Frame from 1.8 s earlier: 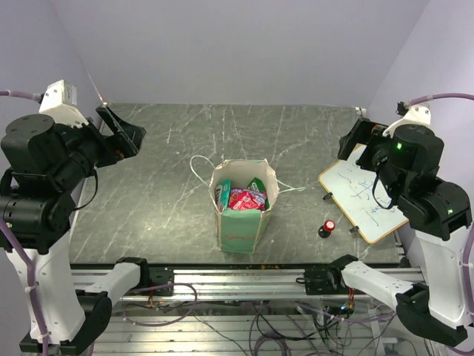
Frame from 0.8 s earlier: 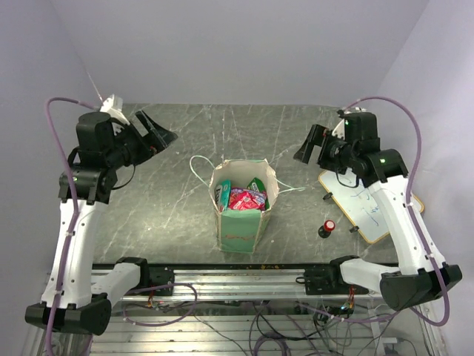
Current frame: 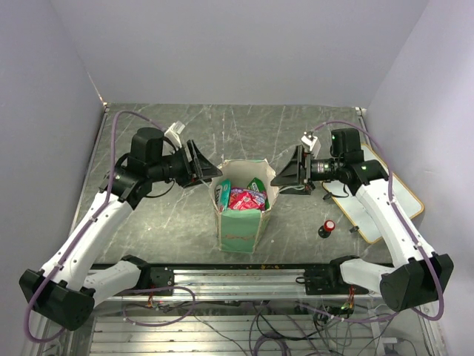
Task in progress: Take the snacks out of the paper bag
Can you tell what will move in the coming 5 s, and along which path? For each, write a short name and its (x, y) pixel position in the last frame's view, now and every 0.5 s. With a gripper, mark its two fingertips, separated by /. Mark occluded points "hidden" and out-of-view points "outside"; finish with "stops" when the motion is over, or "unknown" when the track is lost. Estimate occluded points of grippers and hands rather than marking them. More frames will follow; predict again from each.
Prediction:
green paper bag: (243, 205) (244, 204) (241, 201) (185, 171) (166, 185) (166, 193) (169, 196) stops
teal snack packet: (223, 195) (227, 191) (227, 184) (175, 157) (160, 167) (163, 177) (166, 180) stops
purple snack packet: (248, 196) (251, 195) (251, 192) (194, 167) (174, 179) (173, 186) (174, 189) (176, 191) (176, 191) hidden hidden
green and yellow snack packet: (258, 191) (259, 190) (257, 187) (203, 164) (181, 175) (183, 184) (186, 188) (187, 190) (187, 190) hidden hidden
red snack packet: (245, 202) (248, 200) (246, 196) (190, 175) (174, 190) (175, 201) (177, 205) (179, 208) stops
robot's left gripper: (212, 179)/(222, 173) (215, 169)/(217, 168) (214, 150)/(214, 150) (157, 118)/(157, 118) (159, 140)/(159, 140) (177, 150)/(177, 150) (177, 156)/(177, 156) stops
robot's right gripper: (272, 183)/(279, 190) (278, 186)/(281, 188) (276, 177)/(276, 177) (217, 170)/(217, 171) (198, 190)/(198, 190) (206, 205)/(207, 205) (208, 212)/(210, 211) (216, 200)/(224, 196) (191, 202)/(195, 189) (186, 206)/(186, 191) (172, 194)/(171, 180)

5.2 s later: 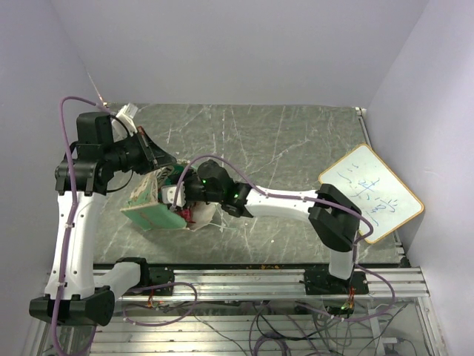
teal snack packet: (168, 181) (168, 181) hidden hidden (171, 182) (182, 176) (213, 167) (263, 170) (261, 152) (242, 125) (256, 145)
robot's left gripper: (176, 159)/(176, 159) (174, 160)/(174, 160) (169, 160)/(169, 160) (164, 161)/(164, 161) (163, 158)/(163, 158) (162, 155)/(162, 155) (161, 157)/(161, 157) stops
robot's right gripper: (169, 193)/(167, 179) (158, 188)/(157, 175) (157, 181)/(157, 180) (165, 177)/(165, 176) (169, 182)/(169, 181) (181, 177)/(181, 176) (227, 155)/(227, 154) (277, 181)/(278, 180) (265, 144)/(266, 144) (244, 124)/(245, 125) (268, 142)/(269, 144)

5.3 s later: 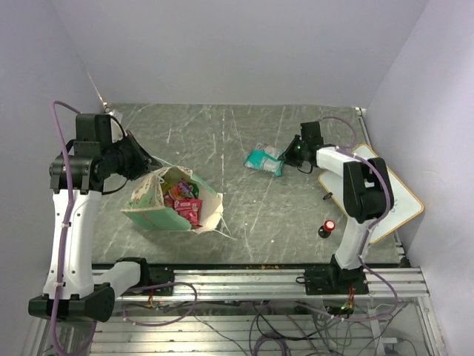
teal snack packet: (265, 159) (268, 165) (271, 170) (273, 174) stops
purple snack packet: (180, 193) (181, 194) (183, 194) (184, 195) hidden hidden hidden hidden hidden hidden (189, 205)
robot's left gripper: (161, 164)/(161, 164) (168, 169)/(168, 169) (170, 169)/(170, 169) (171, 167)/(171, 167) (171, 165)/(171, 165) (171, 166)/(171, 166) (172, 167)/(172, 167) (172, 167)/(172, 167) (172, 163)/(172, 163) stops
robot's right gripper: (279, 159)/(281, 160) (294, 167)/(304, 169) (222, 207)/(224, 189) (195, 214)/(186, 197) (189, 200)/(177, 184) (186, 200)/(175, 187) (182, 197)/(181, 196) (186, 196)/(185, 196) (193, 190)/(192, 190) (191, 182)/(191, 181) (198, 190)/(198, 189)

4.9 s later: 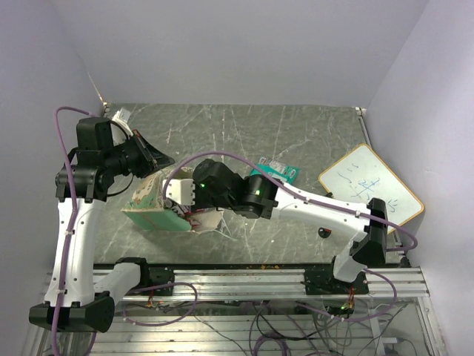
purple snack packet: (188, 205) (202, 201) (221, 189) (240, 177) (260, 166) (269, 163) (271, 166) (273, 169) stops
robot's left gripper: (173, 160)/(173, 160) (174, 159)/(174, 159) (171, 162)/(171, 162) (167, 166)/(167, 166) (169, 172)/(169, 172) (172, 172)/(172, 172) (172, 169)/(172, 169) (173, 167)/(173, 167) (175, 167)/(175, 167) (176, 178)/(176, 178) (178, 181)/(178, 181)
robot's right gripper: (196, 189)/(196, 188) (213, 188)/(213, 188) (237, 179)/(237, 178) (275, 153)/(276, 152) (285, 154)/(285, 153) (277, 157)/(278, 157) (282, 168)/(282, 168) (287, 171)/(287, 171) (244, 173)/(250, 162) (195, 220)/(192, 203) (186, 217)/(181, 203)

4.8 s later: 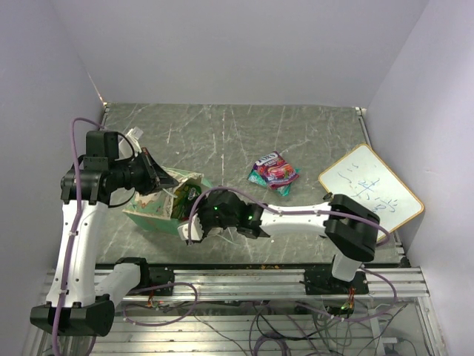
green and yellow snack packet: (177, 199) (176, 198) (170, 195) (177, 200) (188, 202) (209, 199) (255, 142) (263, 133) (268, 147) (274, 156) (276, 164)
robot's right gripper: (188, 220)/(183, 205) (179, 209)/(177, 195) (172, 194)/(171, 193) (179, 190)/(179, 189) (201, 203)/(201, 202) (231, 191)/(231, 190) (270, 150)/(271, 150) (268, 130)/(268, 131) (271, 135)/(272, 136) (280, 152)/(280, 153) (284, 175)/(284, 175)

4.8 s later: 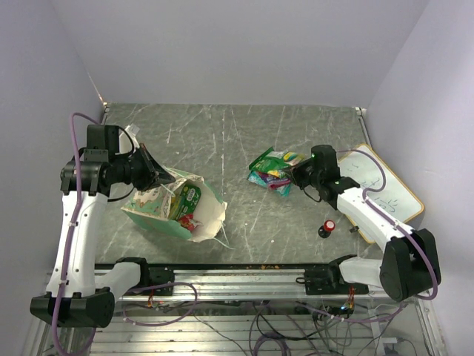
green and yellow snack packet: (185, 202) (185, 202) (185, 202) (186, 203) (185, 203) (182, 204) (176, 206) (173, 207) (179, 211) (189, 218) (190, 218)
robot's left gripper: (174, 179)/(174, 179) (174, 180)/(174, 180) (174, 183)/(174, 183) (176, 193)/(176, 193) (178, 193)/(178, 193) (178, 195)/(178, 195) (177, 197)/(177, 197) (172, 198)/(172, 198) (174, 192)/(174, 192) (178, 188)/(178, 188) (178, 187)/(178, 187)
robot's right gripper: (284, 170)/(284, 170) (283, 182)/(284, 183) (291, 182)/(298, 189) (233, 206)/(237, 191) (198, 217)/(193, 200) (177, 211)/(172, 196) (166, 207)/(163, 200) (171, 205)/(171, 204) (183, 205)/(183, 204) (204, 230)/(200, 222) (198, 241)/(191, 227)

